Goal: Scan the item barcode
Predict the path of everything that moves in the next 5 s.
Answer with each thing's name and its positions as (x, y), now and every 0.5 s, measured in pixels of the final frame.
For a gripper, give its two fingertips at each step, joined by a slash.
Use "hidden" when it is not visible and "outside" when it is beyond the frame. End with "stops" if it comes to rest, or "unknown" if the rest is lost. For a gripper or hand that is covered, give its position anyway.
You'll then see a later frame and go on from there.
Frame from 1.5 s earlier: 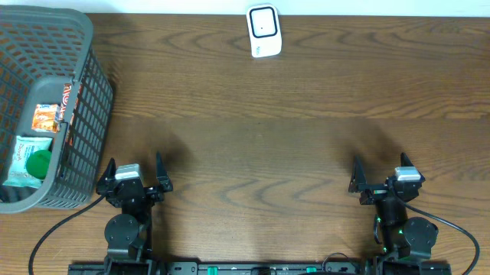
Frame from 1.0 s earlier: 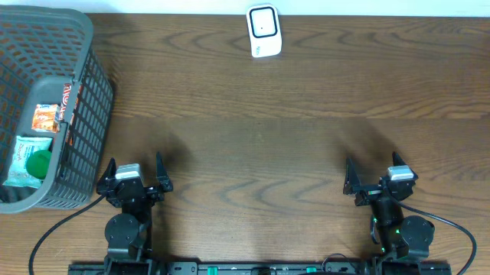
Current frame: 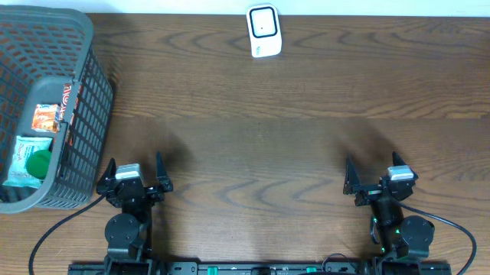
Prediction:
robot's left gripper: (115, 161)/(156, 154) (115, 161)/(156, 154) (115, 161)/(156, 154) (115, 161)/(156, 154) (115, 161)/(156, 154) (118, 160)/(159, 154) (123, 158)/(164, 155) (122, 143)/(166, 144) (134, 123)/(178, 127) (142, 119)/(185, 123) (44, 70)/(93, 45)

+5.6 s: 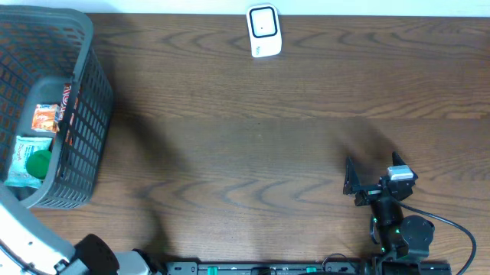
robot's left gripper: outside outside outside outside outside outside/(3, 137) outside/(9, 138) (16, 177)/(36, 141) (29, 181)/(48, 147) (39, 186)/(57, 154) (44, 188)/(61, 157)

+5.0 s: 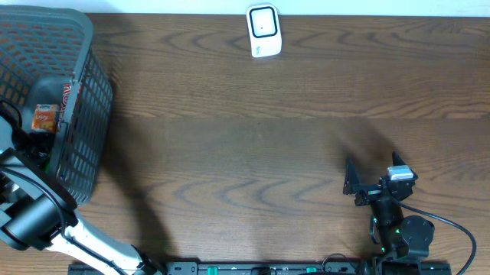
white jar with green lid: (41, 164) hidden hidden (27, 149) hidden hidden hidden (194, 97) (217, 119) (215, 121) (212, 127)
robot's left gripper: (44, 188)/(61, 157) (48, 186)/(61, 160) (48, 184)/(60, 161) (18, 164)/(29, 136) (17, 157)/(26, 129) outside (101, 66)/(114, 42) (186, 105)/(204, 85) (210, 134)/(219, 114) (206, 134)/(216, 112) (203, 141)/(218, 119)

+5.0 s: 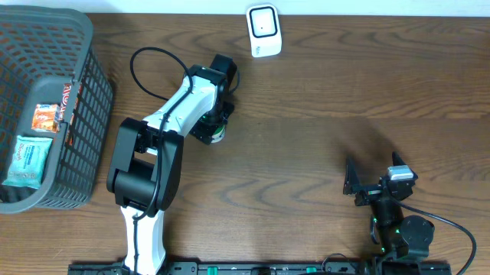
small orange packet: (46, 118) (46, 118) (46, 118) (46, 118) (46, 118) hidden hidden hidden hidden (22, 95) (90, 90)
robot's left gripper: (203, 141)/(218, 119) (180, 119)/(200, 90) (66, 76)/(91, 33) (2, 126)/(21, 83) (39, 136)/(42, 99) (49, 130)/(47, 96) (44, 134)/(40, 101) (47, 134)/(43, 102) (39, 131)/(39, 115) (39, 126)/(39, 111) outside

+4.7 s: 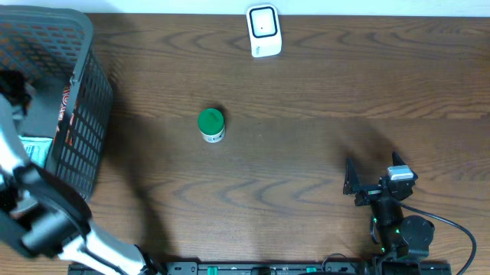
small orange packet: (22, 95) (136, 87) (249, 79) (269, 126) (273, 136) (273, 137) (273, 139) (268, 136) stops
robot's left gripper: (14, 103)/(12, 87) (61, 38)/(64, 19) (240, 79)/(255, 69) (260, 131)/(279, 125) (257, 95)/(265, 93) (271, 126)/(273, 126) (269, 138)/(270, 138) (264, 121)/(265, 121) (276, 131)/(277, 131) (278, 137)/(279, 137) (280, 114)/(281, 114)

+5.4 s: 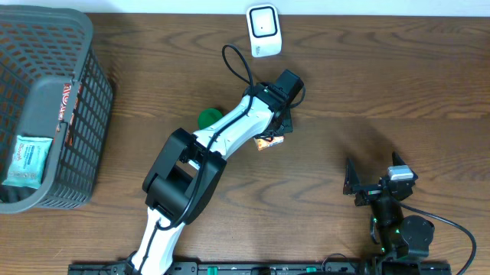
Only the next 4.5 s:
robot's left gripper: (272, 130)/(273, 130) (254, 94)/(289, 86) (67, 63)/(104, 29) outside/(19, 86) (23, 154)/(34, 119) (25, 165)/(32, 134) (21, 174)/(26, 143) (21, 174)/(26, 143) (20, 167)/(23, 134) (29, 162)/(32, 131)

